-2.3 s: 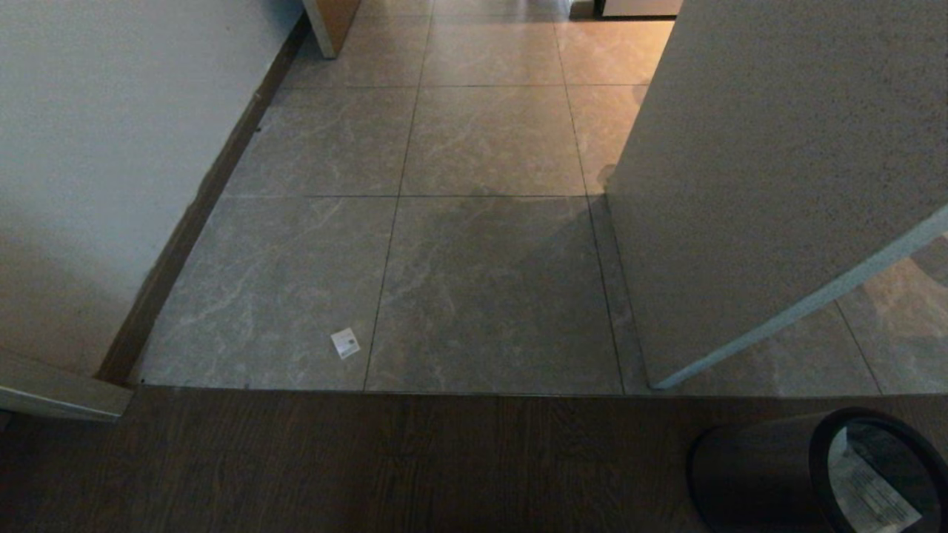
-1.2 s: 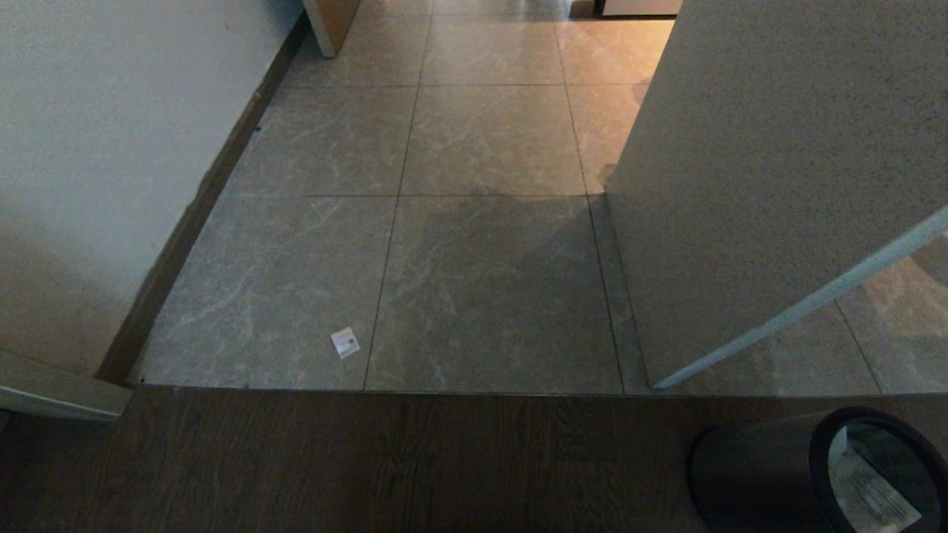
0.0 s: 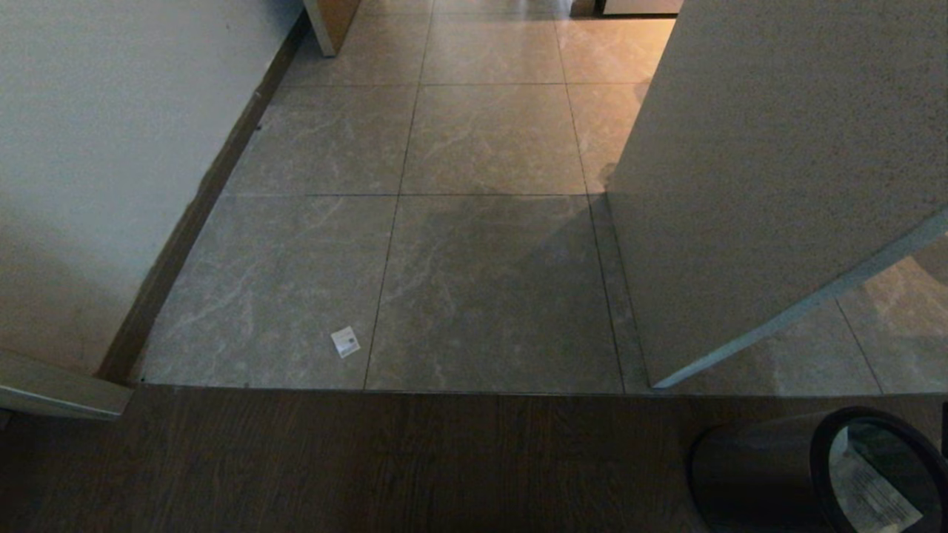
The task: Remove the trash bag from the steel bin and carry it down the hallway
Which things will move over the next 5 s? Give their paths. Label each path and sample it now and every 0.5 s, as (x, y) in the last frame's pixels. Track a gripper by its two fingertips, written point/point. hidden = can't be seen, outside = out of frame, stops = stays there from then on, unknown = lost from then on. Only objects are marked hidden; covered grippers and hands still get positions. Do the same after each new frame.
dark bin sleeve with black rim: (822, 477) (822, 477) (822, 477) (822, 477) (822, 477) (822, 477) (827, 475) (839, 472) (848, 465) (865, 455) (886, 449)
white trash bag with green print: (880, 480) (880, 480) (880, 480) (880, 480) (880, 480) (880, 480) (881, 478) (885, 475) (884, 474) (864, 468) (862, 468)
robot's right gripper: (944, 443)/(946, 444) (929, 414)/outside (916, 442)/outside (931, 471)/outside (915, 466)/outside (903, 467)/outside (910, 469)/outside (929, 478)/(943, 477) outside outside outside

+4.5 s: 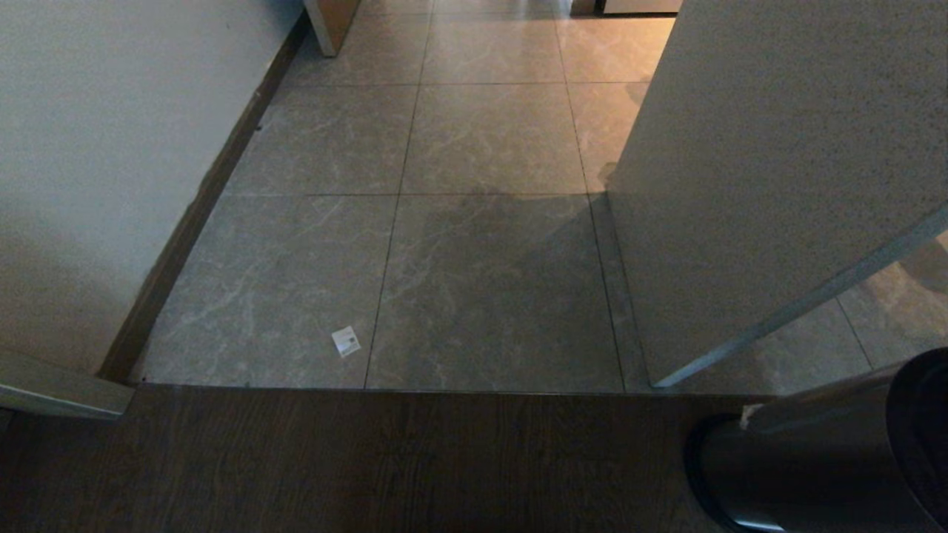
dark bin sleeve with black rim: (867, 455) (887, 449) (901, 457) (917, 463) (934, 461) (943, 437) (945, 415) hidden hidden hidden hidden

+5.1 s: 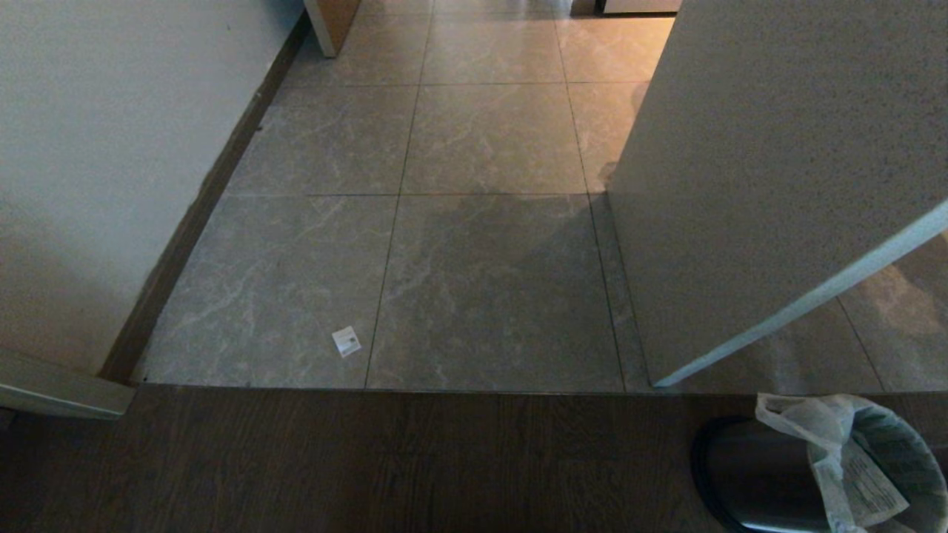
robot's right gripper: outside outside outside outside outside outside outside outside outside outside (914, 496)/(929, 493)

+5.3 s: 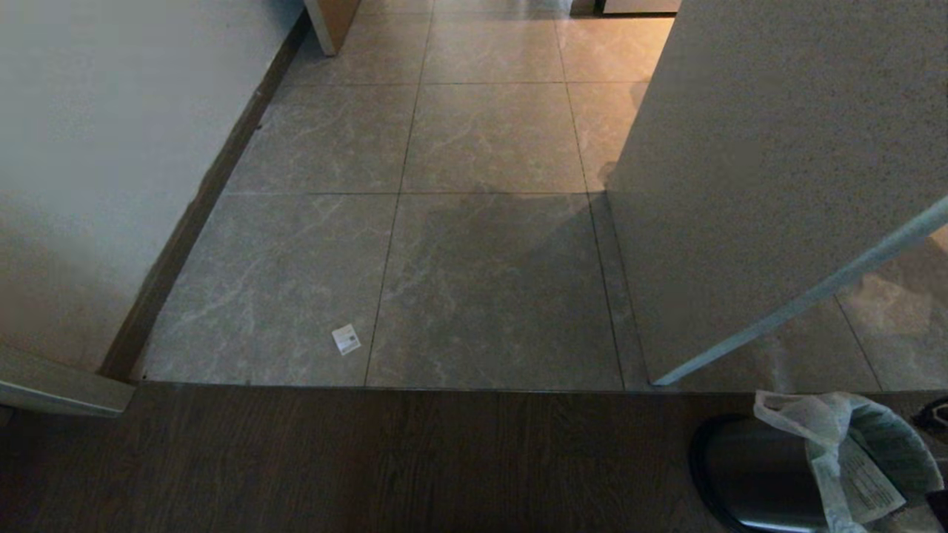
robot's right gripper: (898, 521)/(934, 511) (850, 502)/(900, 494) (822, 484)/(872, 479) (813, 467)/(864, 460) (806, 472)/(855, 465) (802, 456)/(852, 446) (808, 453)/(842, 447) (824, 452)/(825, 452) (842, 440)/(843, 440) (938, 451)/(939, 450) (925, 479)/(943, 470)

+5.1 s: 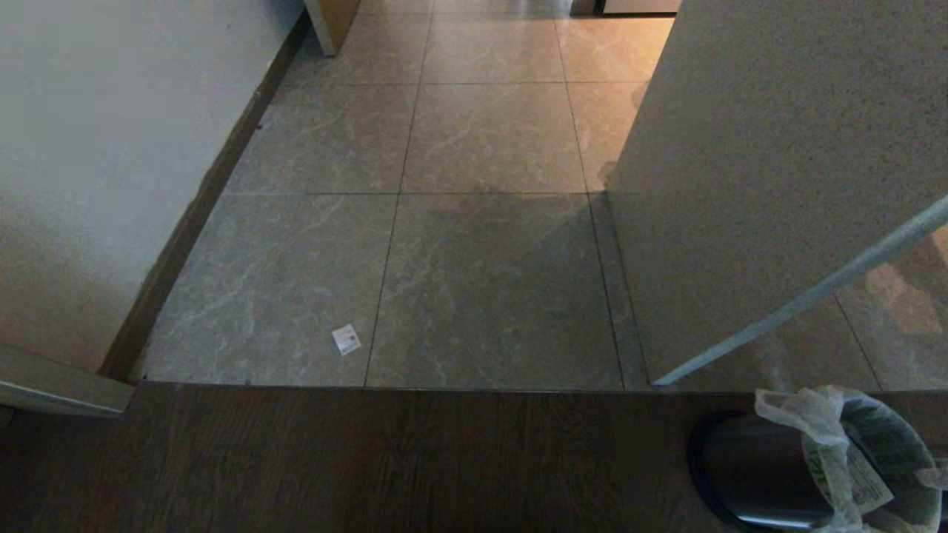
white trash bag with green print: (859, 463) (859, 463) (859, 463) (860, 463) (863, 461) (877, 455) (886, 443) (885, 441) (881, 452) (887, 457) (892, 463)
robot's right gripper: (917, 476)/(938, 466) (835, 462)/(870, 445) (801, 447)/(840, 427) (779, 434)/(815, 419) (794, 422)/(796, 421) (848, 410)/(849, 409) (927, 405)/(929, 404) (937, 407)/(938, 407) (912, 432)/(914, 431) (929, 447)/(930, 446) (947, 478)/outside

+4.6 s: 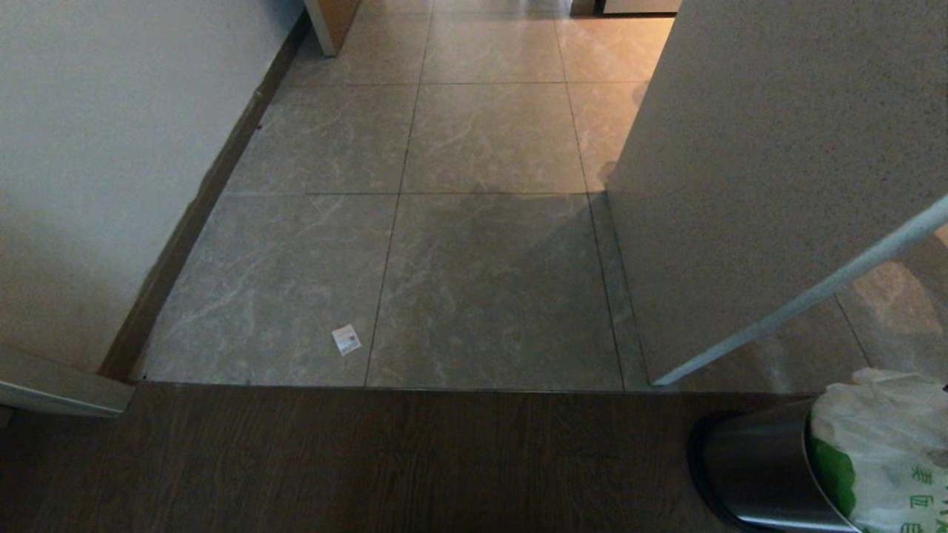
robot's right gripper: (932, 454)/(934, 453) outside (938, 485)/outside (917, 468)/outside (942, 490)/outside outside outside (939, 501)/outside (929, 496)/outside (912, 480)/outside (897, 466)/(942, 473)

